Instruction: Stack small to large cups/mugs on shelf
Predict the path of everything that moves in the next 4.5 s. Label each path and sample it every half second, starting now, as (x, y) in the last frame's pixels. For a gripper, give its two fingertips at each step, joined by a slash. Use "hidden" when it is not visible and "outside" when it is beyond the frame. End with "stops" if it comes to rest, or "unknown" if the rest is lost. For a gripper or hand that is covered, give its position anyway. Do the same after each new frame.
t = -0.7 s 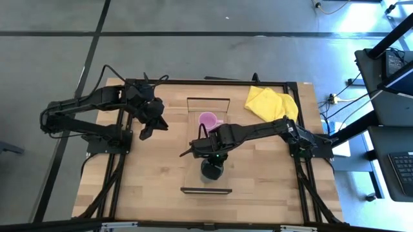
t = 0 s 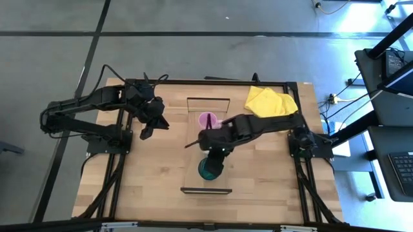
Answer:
robot's left gripper: (169, 126)/(169, 129) (173, 126)/(173, 128) (131, 92)/(130, 94) (102, 97)/(101, 100) (134, 111)/(134, 113) (142, 124)/(143, 125) stops
robot's right gripper: (212, 160)/(213, 157) (199, 136)/(199, 132) (236, 127)/(234, 123) (235, 121)/(233, 118) (269, 120)/(267, 116) (262, 126)/(261, 123) (255, 133)/(254, 132) stops

